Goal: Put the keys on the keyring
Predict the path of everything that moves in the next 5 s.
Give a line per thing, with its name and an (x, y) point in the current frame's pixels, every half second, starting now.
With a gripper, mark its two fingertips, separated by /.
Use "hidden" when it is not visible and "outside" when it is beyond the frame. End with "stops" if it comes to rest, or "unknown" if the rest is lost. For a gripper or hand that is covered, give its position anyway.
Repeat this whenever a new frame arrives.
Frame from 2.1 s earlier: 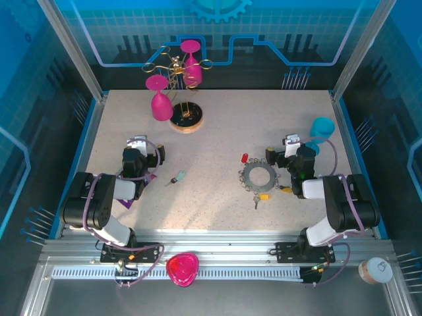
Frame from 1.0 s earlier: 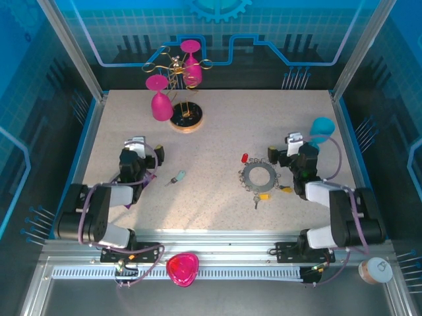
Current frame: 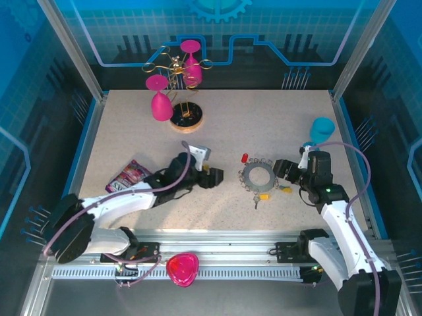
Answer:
metal keyring with tagged keys: (260, 178) (260, 178) (260, 178) (260, 178) (260, 177) (259, 177) (247, 179) (237, 181) (231, 183) (226, 185) (226, 184)
robot's left gripper: (208, 168)/(222, 172) (231, 189)/(240, 189) (238, 188)/(244, 187) (240, 187)/(245, 185) (241, 186)/(244, 185) (243, 184)/(243, 184) (238, 177)/(238, 177) (221, 173)/(221, 173) stops
robot's right gripper: (277, 164)/(293, 169) (279, 169)/(293, 174) (279, 168)/(294, 174) (279, 168)/(294, 173) (279, 168)/(293, 173) (279, 168)/(293, 173) (269, 160)/(283, 162) (254, 157)/(266, 152) (242, 169)/(247, 158) (234, 175)/(236, 166) (228, 174)/(229, 168)

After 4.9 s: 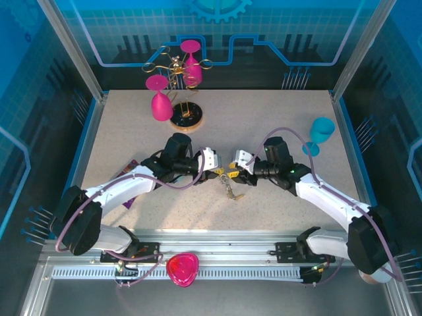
metal keyring with tagged keys: (227, 184) (223, 184) (220, 185) (219, 186) (218, 186) (218, 187) (217, 188) (216, 188) (218, 188) (219, 189) (222, 189)
robot's left gripper: (223, 171)/(223, 171) (222, 172)/(222, 172) (219, 167)/(220, 173) (209, 165)/(211, 172) (215, 168)/(216, 174) (216, 170)/(217, 174) (216, 173)/(216, 175) stops
robot's right gripper: (229, 174)/(230, 168) (225, 173)/(225, 170) (223, 172)/(223, 172) (222, 172)/(222, 171) (221, 173)/(221, 172) (221, 173)/(221, 173) (220, 174)/(220, 174) (219, 174)/(219, 174) (223, 172)/(226, 162) (225, 174)/(227, 170) (221, 177)/(222, 173)

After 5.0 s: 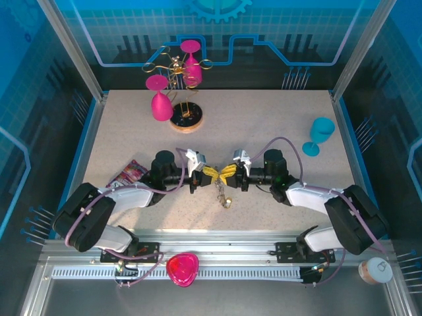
robot's left gripper: (218, 175)/(218, 175) (218, 175)/(218, 175) (213, 172)/(215, 178) (214, 175)/(215, 180) (215, 180)/(215, 180) (215, 181)/(215, 181) (216, 179)/(216, 179) (215, 177)/(216, 179) stops
robot's right gripper: (221, 177)/(222, 173) (219, 176)/(219, 176) (218, 175)/(218, 175) (219, 179)/(219, 178) (218, 180)/(218, 179) (227, 183)/(229, 174) (220, 177)/(222, 172) (218, 177)/(218, 177) (216, 175)/(216, 175) (214, 179)/(214, 179) (214, 181)/(214, 174)

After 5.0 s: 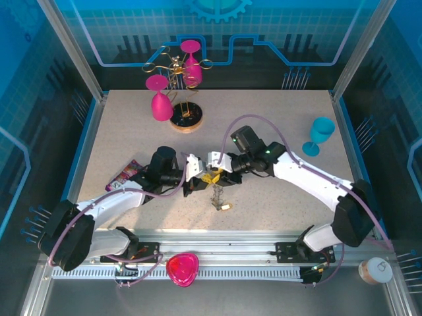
metal keyring with tagged keys: (218, 193) (218, 192) (218, 192) (218, 194) (218, 197) (218, 199) (214, 196) (200, 194) (193, 195) (185, 197) (178, 199)
robot's left gripper: (213, 181)/(213, 181) (213, 180)/(213, 180) (214, 179)/(214, 179) (215, 179)/(215, 179) (214, 182)/(214, 183) (213, 185)/(213, 185) (211, 180)/(211, 180) (195, 181)/(195, 181) (181, 183)/(181, 183) (167, 187)/(167, 187) (165, 188)/(165, 188)
robot's right gripper: (214, 181)/(214, 174) (223, 181)/(224, 175) (219, 179)/(219, 174) (217, 180)/(217, 177) (217, 182)/(217, 182) (216, 185)/(216, 185) (230, 167)/(234, 158) (232, 156)/(238, 151) (205, 156)/(211, 151) (179, 165)/(190, 160) (176, 175)/(188, 171)

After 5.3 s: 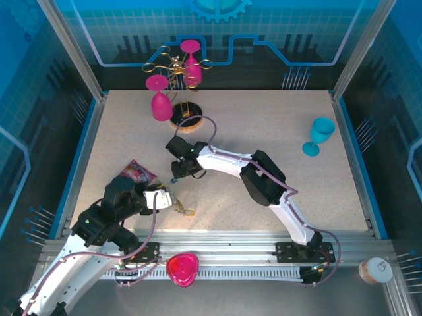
metal keyring with tagged keys: (173, 201) (173, 201) (173, 201) (173, 201) (174, 201) (176, 201) (183, 201) (195, 197) (203, 194) stops
key with light green tag: (176, 178) (176, 178) (176, 178) (176, 178) (176, 178) (176, 178) hidden (236, 186) stops
robot's left gripper: (165, 188)/(165, 188) (165, 188)/(165, 188) (166, 189)/(166, 189) (165, 190)/(165, 190) (166, 191)/(166, 191) (166, 191)/(166, 191) (170, 189)/(170, 189) (190, 182)/(190, 182) (200, 180)/(200, 180) stops
robot's right gripper: (178, 174)/(186, 171) (181, 175)/(183, 174) (190, 178)/(195, 177) (181, 182)/(190, 179) (180, 184)/(188, 183) (180, 184)/(183, 184) (205, 177)/(206, 177) (235, 188)/(240, 187) (243, 178)/(250, 176) (239, 184)/(247, 188) (238, 185)/(243, 187)

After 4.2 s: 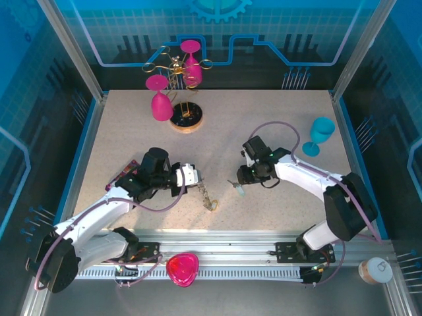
key with light green tag: (237, 188) (237, 188) (237, 188) (236, 187) (235, 187) (235, 187) (235, 187) (235, 187) (235, 183) (232, 170) (221, 173)
robot's right gripper: (242, 179)/(250, 178) (238, 184)/(245, 187) (238, 185)/(242, 187) (237, 182)/(239, 183) (238, 183)/(239, 183) (236, 182)/(238, 182) (236, 181)/(238, 181) (237, 181)/(239, 181) (237, 181)/(238, 181) (233, 161)/(233, 161) (224, 167)/(224, 166)

